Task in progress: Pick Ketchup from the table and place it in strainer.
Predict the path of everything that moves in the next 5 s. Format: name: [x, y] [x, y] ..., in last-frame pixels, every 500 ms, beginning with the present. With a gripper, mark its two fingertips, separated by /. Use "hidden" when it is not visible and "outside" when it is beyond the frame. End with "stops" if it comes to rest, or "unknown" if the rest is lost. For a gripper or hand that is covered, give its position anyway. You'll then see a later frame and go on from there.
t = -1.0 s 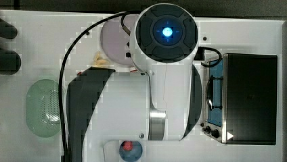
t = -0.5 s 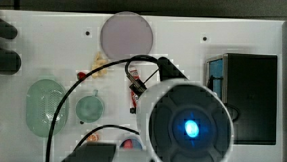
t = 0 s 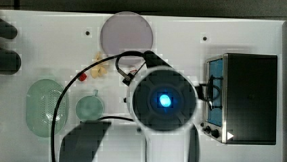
red ketchup bottle: [135, 88] hidden hidden hidden [136, 88] [139, 85] [137, 82] [113, 76] [89, 76] [69, 88] [50, 101]
gripper: [160, 105]/[136, 86] [151, 103]/[127, 97] [151, 93]/[128, 95] [150, 97]/[130, 99] [147, 100]/[129, 102] [145, 100]/[132, 102] [143, 99]/[129, 101] [132, 96]/[114, 98] [79, 105]/[59, 106] [39, 126]/[20, 127] [46, 121]/[23, 121]

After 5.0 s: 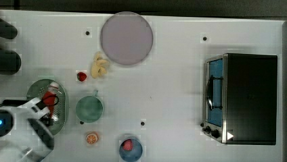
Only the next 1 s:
gripper: [48, 121]/[25, 120] [58, 115]/[36, 112] [65, 96]/[40, 91]

